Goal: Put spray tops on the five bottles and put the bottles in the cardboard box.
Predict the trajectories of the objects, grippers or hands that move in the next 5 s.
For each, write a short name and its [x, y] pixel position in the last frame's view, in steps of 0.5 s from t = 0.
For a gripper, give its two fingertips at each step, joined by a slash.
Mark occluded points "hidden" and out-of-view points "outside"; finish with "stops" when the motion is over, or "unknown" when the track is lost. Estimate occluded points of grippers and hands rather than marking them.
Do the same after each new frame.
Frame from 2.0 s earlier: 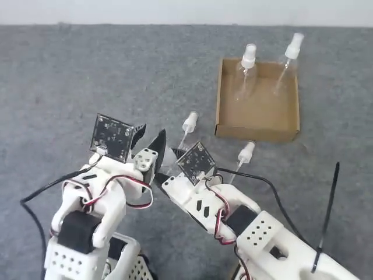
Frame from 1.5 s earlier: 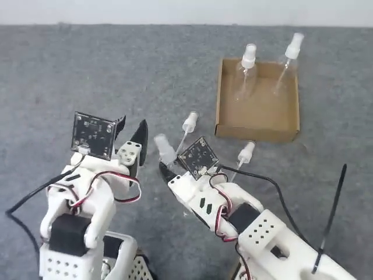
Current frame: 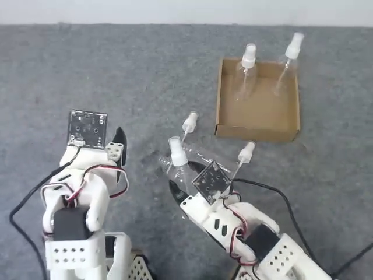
clear plastic bottle: [187, 189] [186, 189] [197, 202] [197, 202] [197, 202] [200, 207] [204, 213] [200, 208] [194, 200] [191, 197] [191, 197]
white spray top with tube: [179, 157] [177, 156] hidden hidden [172, 178] [172, 178] [172, 179] [167, 176] [160, 172] [157, 171] [156, 170]
white spray top with tube: [185, 135] [185, 135] [183, 133] [183, 133] [183, 134] [183, 133] [182, 133] [180, 132] [178, 132] stops
white spray top with tube: [240, 166] [240, 166] [241, 164] [240, 164] [240, 164] [245, 166] [250, 167] stops
left gripper: [101, 127]/[120, 127] [102, 127]/[121, 127] [101, 127]/[119, 127] [102, 130]/[120, 130] [104, 133]/[122, 133] [105, 135]/[123, 136] [105, 136]/[123, 137] [100, 136]/[118, 136] [92, 135]/[111, 134] [98, 137]/[116, 138] [112, 142]/[130, 145]
right gripper: [169, 180]/[189, 162] [167, 181]/[187, 162] [173, 199]/[193, 181] [176, 201]/[195, 182] [179, 202]/[197, 184] [182, 206]/[200, 188] [185, 211]/[203, 194] [182, 208]/[199, 190] [177, 202]/[193, 183] [175, 200]/[191, 180] [175, 200]/[191, 181]

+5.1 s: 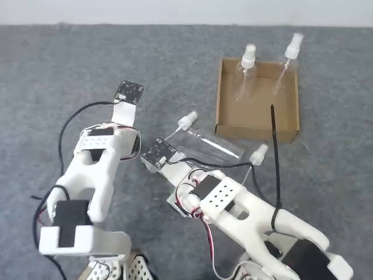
clear plastic bottle: [191, 197] [191, 197] [191, 197] [191, 196] [191, 196] [191, 196] [191, 196] [196, 197] [226, 197] [280, 191] [329, 185]
white spray top with tube: [156, 170] [156, 170] [156, 169] [156, 168] [156, 167] [155, 166] [155, 166] [151, 164] [143, 165] [138, 171] [132, 177]
left gripper: [115, 143]/[133, 147] [130, 152]/[146, 158] [134, 152]/[150, 158] [135, 153]/[150, 156] [138, 156]/[149, 155] [140, 160]/[149, 154] [141, 160]/[148, 153] [137, 159]/[145, 152] [130, 160]/[139, 155] [126, 161]/[136, 159] [122, 163]/[132, 165]
right gripper: [175, 200]/[191, 181] [175, 200]/[191, 181] [175, 200]/[191, 180] [174, 199]/[191, 180] [174, 199]/[191, 180] [173, 198]/[191, 179] [173, 198]/[191, 179] [178, 199]/[195, 180] [208, 198]/[225, 180] [262, 188]/[282, 175] [311, 179]/[335, 172]

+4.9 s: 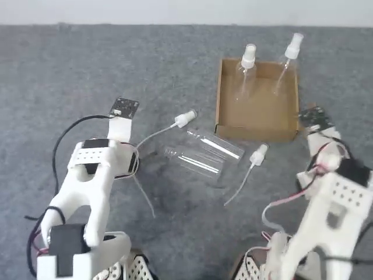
clear plastic bottle: [323, 185] [344, 185] [342, 184] [343, 183] [344, 183] [347, 180] [350, 177] [349, 177] [346, 170] [324, 166] [272, 181]
white spray top with tube: [133, 175] [130, 182] [133, 183] [128, 177] [120, 176] [119, 173] [121, 176] [121, 177] [122, 178] [122, 176] [120, 165]
left gripper: [122, 162]/[133, 163] [121, 167]/[131, 171] [124, 168]/[134, 171] [119, 162]/[130, 162] [115, 162]/[127, 162] [117, 157]/[129, 159] [119, 157]/[131, 159] [120, 157]/[132, 159] [121, 158]/[133, 160] [122, 155]/[133, 157] [118, 138]/[131, 140]
right gripper: [305, 180]/[329, 171] [329, 175]/[354, 176] [327, 175]/[352, 175] [328, 174]/[353, 174] [329, 173]/[354, 173] [332, 170]/[357, 170] [335, 168]/[360, 168] [334, 168]/[359, 167] [331, 160]/[356, 158] [308, 154]/[333, 150] [252, 169]/[275, 158]

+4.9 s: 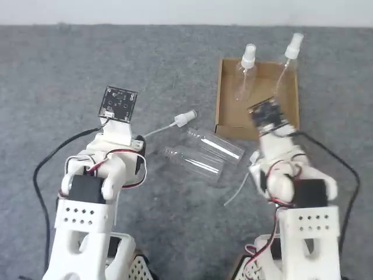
clear plastic bottle: [283, 182] [229, 179] [192, 179] [180, 183] [180, 180] [183, 176] [186, 172] [185, 168] [183, 164] [182, 160] [188, 129]
white spray top with tube: [121, 173] [114, 132] [112, 106] [120, 100] [131, 110] [144, 122] [156, 135] [162, 133] [167, 131] [173, 128] [182, 93]
left gripper: [121, 147]/[133, 149] [106, 104]/[122, 104] [100, 77]/[117, 74] [105, 72]/[122, 69] [118, 83]/[136, 82] [133, 99]/[152, 100] [149, 115]/[168, 118] [142, 114]/[161, 116] [135, 112]/[154, 114] [128, 111]/[147, 113] [133, 136]/[157, 141]
right gripper: [263, 169]/[288, 159] [204, 169]/[225, 154] [164, 172]/[182, 154] [150, 181]/[168, 160] [150, 179]/[167, 155] [153, 175]/[169, 148] [157, 170]/[172, 141] [159, 163]/[176, 138] [161, 156]/[180, 135] [163, 149]/[184, 132] [167, 114]/[193, 97]

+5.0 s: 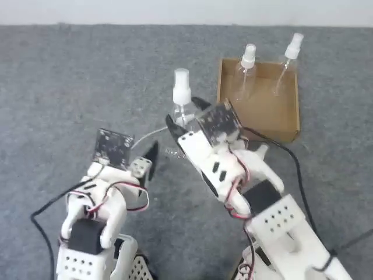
clear plastic bottle: [188, 129] [154, 141] [154, 147] [185, 132] [257, 102] [268, 103] [279, 105] [283, 105] stops
white spray top with tube: [182, 93] [140, 105] [151, 118] [187, 104] [261, 78] [275, 79] [289, 81] [294, 81] [293, 82] [294, 81] hidden
left gripper: [133, 136]/[157, 141] [142, 140]/[171, 157] [140, 139]/[174, 155] [142, 138]/[177, 153] stops
right gripper: [167, 114]/[193, 97] [133, 129]/[156, 117] [136, 140]/[161, 125] [168, 120]/[193, 111] [242, 85]/[269, 83] [256, 83]/[281, 84] [271, 81]/[294, 84] [275, 82]/[298, 86] [275, 83]/[298, 86] [278, 82]/[301, 86] [279, 84]/[309, 87]

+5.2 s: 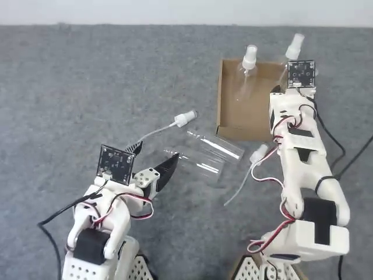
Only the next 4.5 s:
left gripper: [143, 141]/[180, 153] [143, 141]/[180, 153] [143, 141]/[180, 153] [143, 141]/[180, 153] [113, 137]/[144, 140] [104, 136]/[133, 136] [104, 136]/[133, 136] [107, 136]/[136, 136] [126, 130]/[152, 135] [144, 124]/[169, 134]
right gripper: [279, 85]/[312, 87] [279, 81]/[317, 84] [278, 80]/[318, 81] [263, 78]/[304, 76] [206, 138]/[236, 119] [191, 149]/[217, 127] [193, 150]/[216, 130] [205, 150]/[219, 133] [253, 148]/[272, 139] [301, 146]/[325, 145]

